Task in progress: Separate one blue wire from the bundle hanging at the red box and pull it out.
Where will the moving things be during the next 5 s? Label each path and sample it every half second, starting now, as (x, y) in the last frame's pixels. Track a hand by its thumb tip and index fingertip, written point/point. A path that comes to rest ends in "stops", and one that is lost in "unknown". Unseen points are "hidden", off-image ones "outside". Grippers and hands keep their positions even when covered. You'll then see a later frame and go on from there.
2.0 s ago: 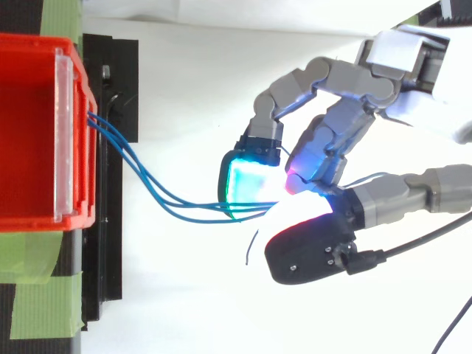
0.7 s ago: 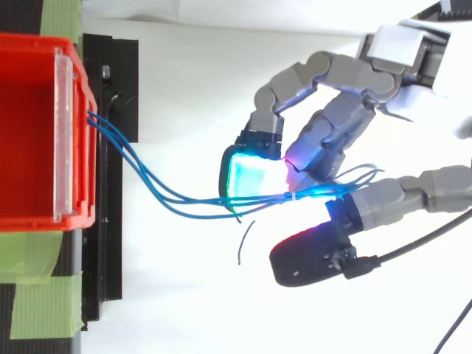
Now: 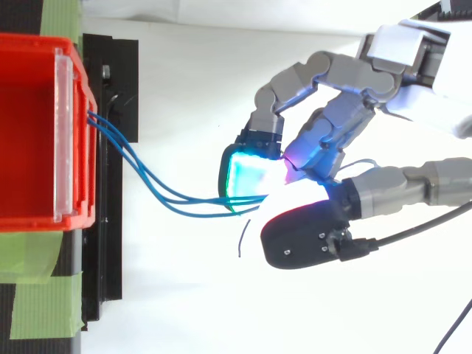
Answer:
blue wire bundle: (236, 200) (235, 200) (235, 198) (236, 195) (234, 191) (232, 187) (234, 187) (235, 188) (234, 188) (234, 184) (239, 175)
robot hand: (260, 235)/(246, 204) (260, 237)/(245, 203) (262, 236)/(247, 201) (262, 232)/(246, 198) (263, 225)/(247, 191) (267, 221)/(247, 187) (262, 215)/(245, 185) (258, 210)/(243, 184) (256, 208)/(239, 184) (256, 207)/(238, 184) (256, 204)/(237, 183)

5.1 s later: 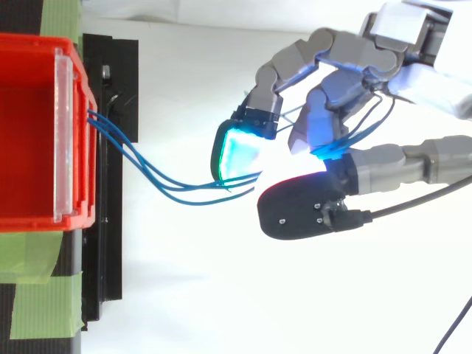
robot's hand: (344, 188) (339, 186) (341, 190) (338, 189) (336, 191) (335, 193) (337, 192) (336, 189) (339, 192) (335, 193) (319, 195)

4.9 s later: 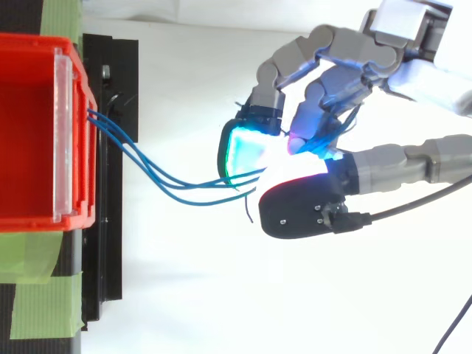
robot hand: (257, 204)/(245, 180) (263, 214)/(246, 181) (262, 208)/(245, 181) (259, 201)/(245, 181) (262, 211)/(244, 180) (264, 213)/(245, 178) (260, 195)/(245, 178) (259, 191)/(245, 178) (259, 194)/(245, 178) (258, 197)/(245, 178) (260, 203)/(245, 178)

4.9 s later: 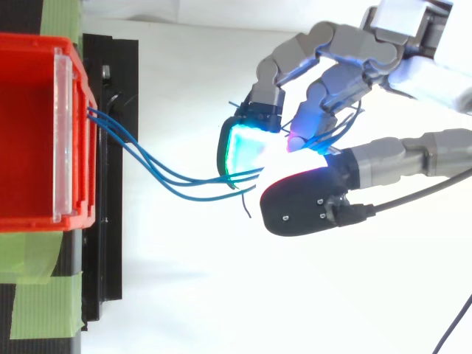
robot hand: (259, 201)/(245, 178) (263, 213)/(245, 177) (265, 218)/(245, 177) (261, 192)/(245, 176) (258, 186)/(246, 176) (257, 189)/(245, 176) (258, 194)/(245, 176) (263, 205)/(245, 175) (266, 202)/(244, 174) (264, 190)/(245, 175) (261, 190)/(245, 175)

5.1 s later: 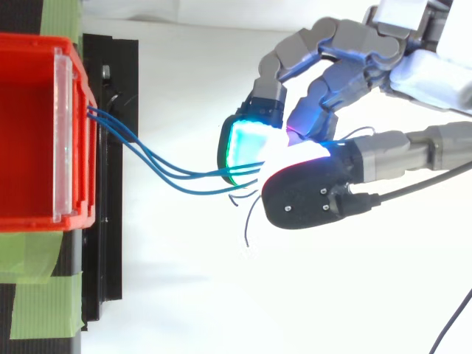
robot hand: (260, 191)/(245, 175) (264, 202)/(244, 175) (266, 208)/(244, 175) (265, 195)/(244, 175) (261, 189)/(244, 175) (262, 195)/(245, 176) (268, 210)/(246, 176) (271, 212)/(246, 176) (266, 198)/(246, 176) (263, 199)/(246, 177) (268, 211)/(246, 177)

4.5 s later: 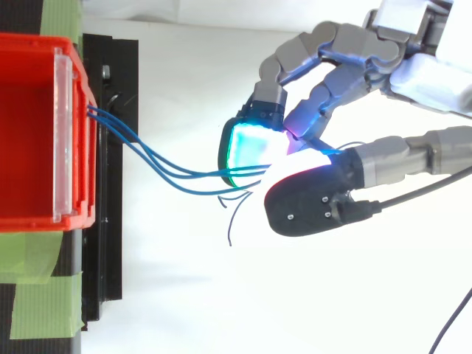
robot hand: (263, 199)/(246, 177) (268, 211)/(246, 177) (273, 223)/(246, 178) (272, 216)/(247, 178) (269, 205)/(247, 179) (268, 204)/(246, 181) (265, 201)/(248, 181) (264, 202)/(248, 182) (268, 212)/(247, 182) (272, 219)/(247, 181) (270, 203)/(247, 180)

